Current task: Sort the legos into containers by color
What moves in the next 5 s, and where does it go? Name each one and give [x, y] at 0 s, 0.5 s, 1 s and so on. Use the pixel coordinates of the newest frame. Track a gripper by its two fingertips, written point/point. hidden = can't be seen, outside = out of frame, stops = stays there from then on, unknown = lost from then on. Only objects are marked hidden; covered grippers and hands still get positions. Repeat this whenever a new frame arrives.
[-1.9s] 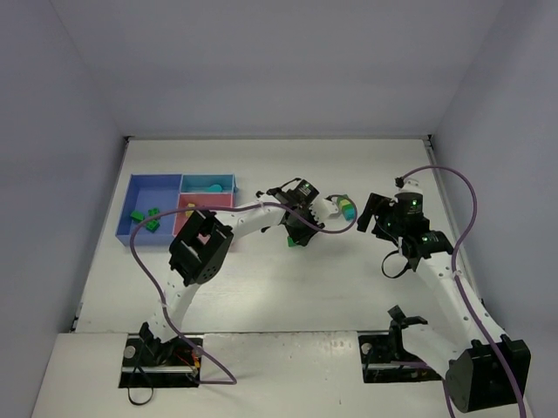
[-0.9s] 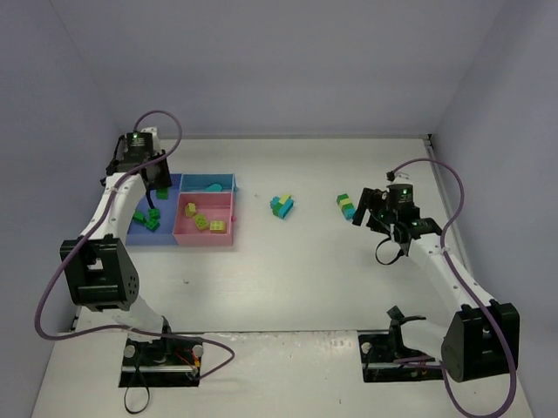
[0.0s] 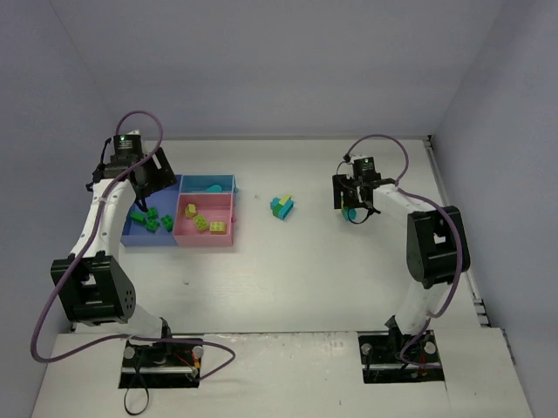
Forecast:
green lego brick: hidden hidden [269, 197] [267, 199] [263, 203] [265, 205] [233, 195] [180, 206] [158, 214] hidden hidden
yellow-green square lego brick: [344, 207] hidden [272, 204] [269, 206] [265, 209] [269, 210] [278, 219] [282, 224] [276, 220] [269, 218] [265, 222]
robot's left gripper: [151, 193]/[175, 182] [174, 213]/[199, 205] [215, 210]/[237, 203] [249, 201]/[269, 196] [259, 203]/[274, 200] [264, 201]/[272, 199] [240, 193]/[247, 189] [156, 198]/[164, 192] [161, 202]/[183, 188] [241, 214]/[260, 209] [253, 221]/[271, 217]
robot's right gripper: [336, 205]/[355, 203] [337, 209]/[346, 207] [286, 211]/[294, 205] [265, 213]/[272, 205] [263, 215]/[270, 207] [265, 214]/[272, 206] [277, 227]/[284, 220] [279, 230]/[286, 222] [275, 226]/[281, 218] [265, 224]/[270, 214] [264, 229]/[267, 219]

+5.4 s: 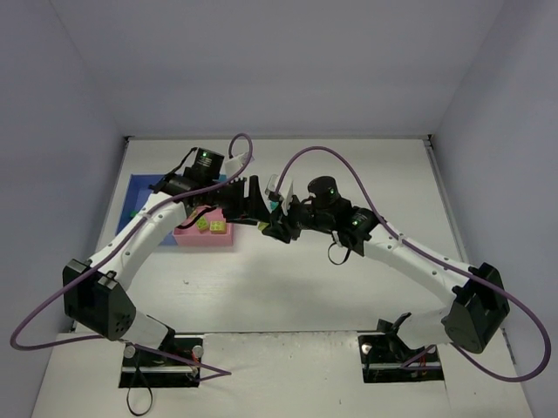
yellow-green square lego brick: [263, 226] [263, 226] [263, 226] [263, 226] [256, 223] [234, 216] [223, 213] stops
small green lego brick: hidden hidden [270, 230] [270, 230] [277, 230] [289, 230] [282, 223] [276, 219] [271, 221] stops
robot's left gripper: [257, 222]/[271, 219] [264, 220]/[270, 219] [263, 220]/[269, 219] [263, 220]/[269, 219] [260, 221]/[267, 220] [224, 210]/[232, 209] [204, 206]/[229, 203] [247, 212]/[267, 210] [257, 217]/[276, 215] [272, 220]/[278, 219] [270, 220]/[277, 219]
robot's right gripper: [263, 230]/[267, 220] [262, 235]/[269, 216] [269, 234]/[274, 223] [269, 234]/[274, 223] [273, 237]/[277, 227] [290, 239]/[295, 230] [282, 229]/[287, 220] [273, 224]/[277, 214] [271, 227]/[274, 217] [272, 229]/[276, 219] [274, 236]/[281, 219]

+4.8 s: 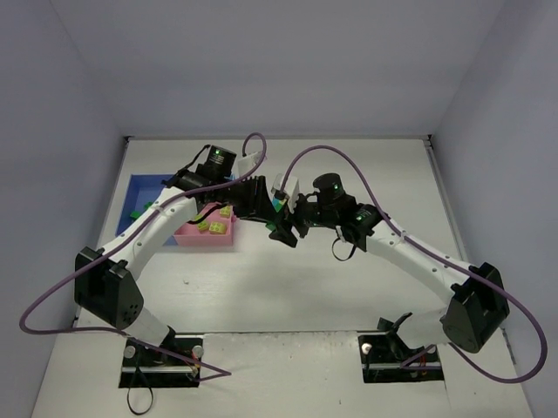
small green lego brick: [271, 226] [272, 224] [272, 223] [252, 210] [158, 209] [149, 207] hidden hidden [149, 206] hidden hidden
teal lego brick: hidden [278, 227] hidden [296, 225] [294, 229] [283, 227] [277, 225] [273, 224] [272, 226] hidden [198, 180]
robot's left gripper: [271, 220]/[278, 219] [271, 218]/[277, 217] [271, 217]/[278, 217] [253, 207]/[259, 206] [159, 202]/[167, 198] [137, 212]/[161, 200] [242, 207]/[263, 204] [263, 218]/[284, 215] [275, 225]/[282, 224] [253, 210]/[261, 208] [203, 172]/[212, 171]
robot's right gripper: [270, 234]/[278, 213] [276, 232]/[281, 220] [275, 229]/[279, 220] [291, 230]/[296, 222] [293, 234]/[299, 226] [281, 235]/[286, 226] [271, 228]/[275, 219] [270, 231]/[274, 221] [272, 231]/[275, 222] [283, 226]/[297, 206] [288, 225]/[309, 208]

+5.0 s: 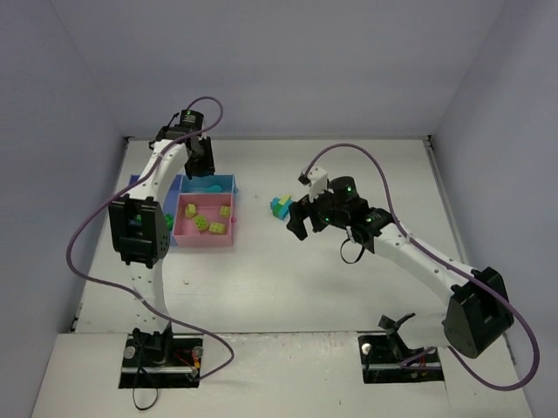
small teal lego brick: [275, 202] hidden hidden hidden hidden hidden hidden [280, 208] [277, 207] [246, 189] [208, 179]
dark green lego brick: [277, 209] hidden hidden hidden hidden hidden hidden [287, 217] [294, 222] [300, 228] [294, 227]
yellow-green lego piece: [284, 199] [284, 200] [282, 201] hidden hidden hidden hidden [296, 201] [302, 208] [308, 214] [303, 210]
long teal lego brick: [286, 209] [286, 209] [284, 209] [283, 209] [286, 213] hidden hidden hidden [308, 217] hidden hidden
robot's left gripper: [200, 175]/[210, 173] [191, 175]/[215, 171] [196, 180]/[221, 175] [198, 199]/[223, 194] [204, 205]/[228, 200] [233, 202]/[254, 196] [264, 204]/[283, 198] [279, 204]/[285, 202] [280, 207]/[285, 205] [243, 183]/[249, 180] [200, 186]/[212, 182]
robot's right gripper: [288, 225]/[309, 208] [277, 215]/[300, 200] [275, 212]/[298, 197] [273, 214]/[293, 199] [276, 217]/[293, 203] [280, 209]/[297, 189] [281, 219]/[297, 195] [281, 220]/[296, 195] [285, 224]/[300, 198] [297, 233]/[313, 210] [292, 230]/[308, 207]

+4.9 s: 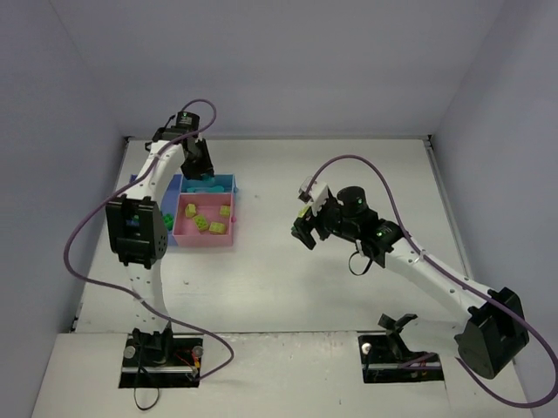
dark green lego brick: [296, 228] [289, 222] [283, 217] stops
yellow-green lego piece: [304, 212] [298, 206] [292, 200] stops
robot's left gripper: [202, 179]/[211, 176] [197, 182]/[219, 175] [268, 201]/[287, 198] [279, 210]/[291, 207] [282, 211]/[288, 209] [283, 211]/[289, 210] [282, 211]/[288, 210] [269, 207]/[285, 203] [270, 214]/[284, 211] [281, 218]/[287, 216] [281, 219]/[290, 217]
robot's right gripper: [293, 231]/[309, 208] [288, 229]/[304, 206] [280, 222]/[293, 198] [276, 221]/[288, 196] [278, 222]/[290, 197] [280, 227]/[295, 197] [282, 225]/[292, 204] stops

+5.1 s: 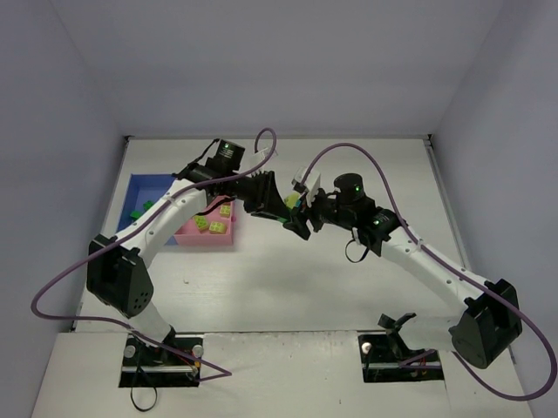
dark green lego brick: [283, 217] [283, 216] [282, 216] [282, 216] [281, 215] [265, 204] [172, 201] [166, 226] [167, 229] hidden hidden
yellow-green lego piece: [291, 200] [291, 200] [290, 200] [290, 200] [292, 201] [297, 206] [298, 206] [297, 209] [289, 210] [284, 212] [283, 212]
long teal lego brick: [296, 209] [296, 208] [296, 209] [296, 209] [296, 209] [297, 216] [298, 217] [297, 219] [292, 221] [288, 222] [287, 220]
robot's left gripper: [283, 218]/[288, 217] [282, 218]/[288, 216] [282, 218]/[287, 216] [281, 218]/[287, 217] [281, 216]/[287, 215] [266, 206]/[271, 204] [169, 202]/[176, 197] [156, 214]/[177, 201] [258, 204]/[276, 197] [276, 212]/[292, 206] [282, 211]/[288, 209]
robot's right gripper: [285, 223]/[295, 204] [284, 222]/[295, 203] [283, 222]/[294, 202] [283, 224]/[295, 200] [285, 222]/[295, 202] [291, 226]/[301, 208] [292, 226]/[303, 208] [291, 229]/[301, 210] [284, 231]/[291, 211] stops

